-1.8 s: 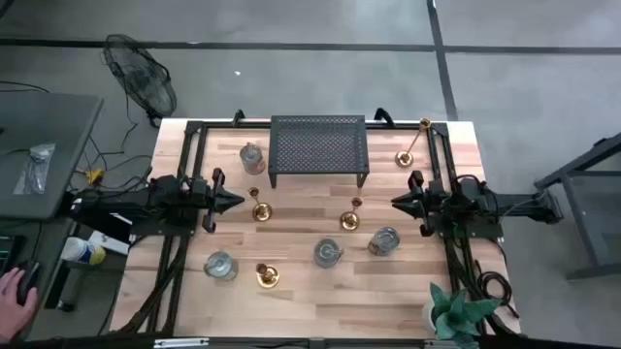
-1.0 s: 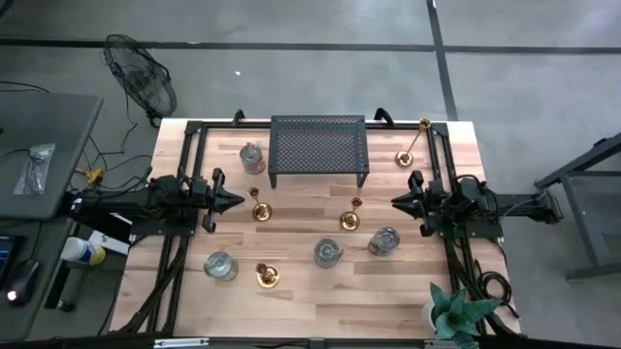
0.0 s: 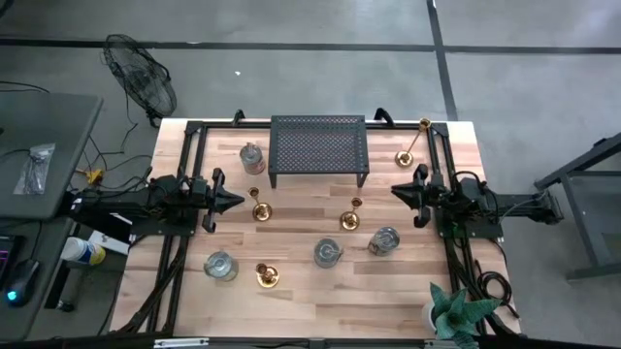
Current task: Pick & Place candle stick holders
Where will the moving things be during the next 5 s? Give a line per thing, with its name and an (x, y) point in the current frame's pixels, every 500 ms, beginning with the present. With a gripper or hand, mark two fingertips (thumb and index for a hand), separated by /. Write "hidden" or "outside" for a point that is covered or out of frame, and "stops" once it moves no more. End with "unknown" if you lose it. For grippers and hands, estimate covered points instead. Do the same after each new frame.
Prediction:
tall gold candlestick holder: (411, 145) (411, 145) (411, 145) (411, 145) (411, 145) (411, 145) (411, 145) (411, 145) (411, 145) (405, 139) (397, 130)
robot's right gripper: (391, 191)/(391, 188) (395, 173)/(396, 172) (398, 169)/(399, 167) (400, 164)/(405, 160) (406, 156)/(417, 152) (413, 142)/(424, 141) (412, 136)/(423, 135) (411, 132)/(419, 132) (413, 132)/(416, 132) (408, 124)/(410, 123) (400, 114)/(402, 113)

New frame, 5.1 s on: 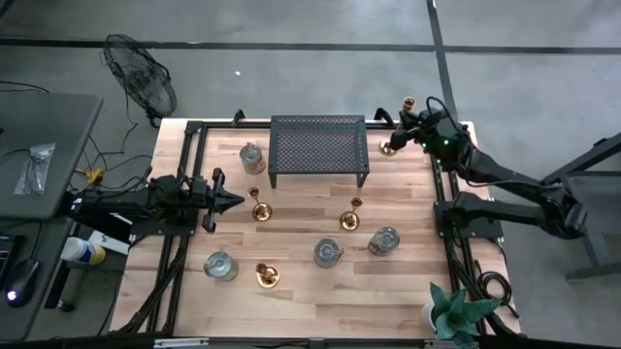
tall gold candlestick holder: (396, 128) (385, 118) (374, 109) (364, 101) (357, 99) stops
hand on the right: outside outside outside (425, 345)/(479, 327) (407, 338)/(465, 317) (404, 336)/(461, 315) stops
robot's right gripper: (399, 112)/(401, 111) (392, 100)/(394, 98) (371, 89)/(373, 87) (362, 86)/(363, 84) (356, 85)/(357, 83) stops

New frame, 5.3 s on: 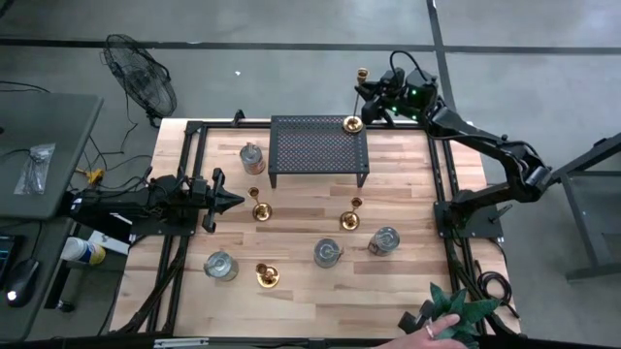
hand on the right: (405, 337)/(458, 318) (413, 343)/(459, 325) (417, 346)/(460, 330) outside outside outside outside outside outside outside outside
robot's right gripper: (355, 89)/(359, 85) (353, 92)/(361, 84) (359, 105)/(369, 95) (364, 149)/(370, 136) (368, 187)/(371, 173) (376, 201)/(382, 191) (361, 218)/(367, 202) (350, 219)/(356, 203) (350, 212)/(354, 202) (351, 209)/(353, 203) (351, 207)/(352, 205)

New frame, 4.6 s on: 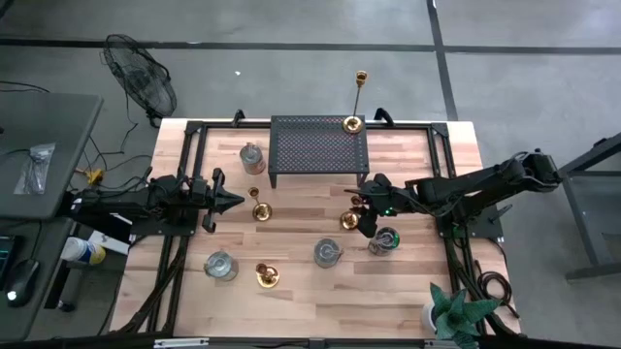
medium gold candlestick holder: (351, 213) (351, 212) (351, 213) (351, 213) (352, 213) (354, 209) (358, 202) (362, 177) (362, 144) (358, 130) (356, 130)
robot's right gripper: (351, 209)/(353, 203) (351, 207)/(352, 205) (351, 207)/(352, 205) (352, 207)/(353, 205) (352, 208)/(353, 206) (356, 203)/(357, 201) (362, 199)/(362, 196) (367, 170)/(367, 168) (366, 131)/(367, 129) (355, 125)/(356, 123) (357, 121)/(358, 120)

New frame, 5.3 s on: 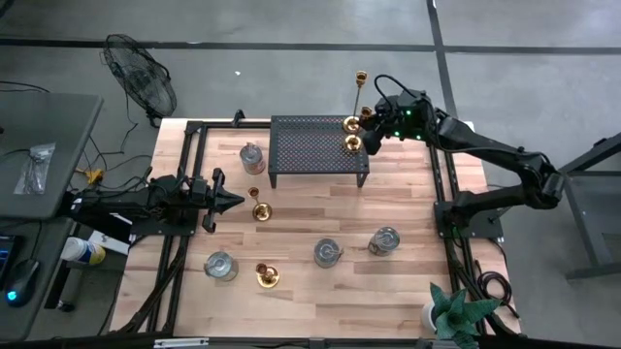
robot's right gripper: (358, 123)/(359, 122) (355, 127)/(360, 121) (357, 140)/(361, 132) (353, 167)/(355, 158) (351, 187)/(353, 176) (351, 198)/(351, 186) (348, 198)/(348, 187) (347, 197)/(346, 185) stops

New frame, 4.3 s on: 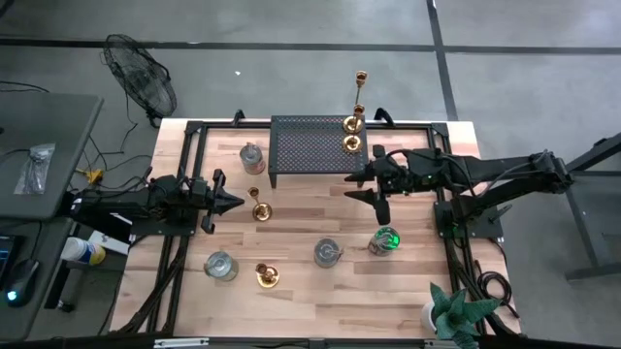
robot's left gripper: (244, 203)/(244, 203) (244, 203)/(244, 203) (244, 203)/(244, 203) (244, 203)/(244, 203) (243, 204)/(243, 204) (241, 203)/(241, 203) (233, 175)/(233, 175) (234, 137)/(244, 152) (240, 124)/(254, 143) (245, 134)/(255, 154) (245, 138)/(257, 155)

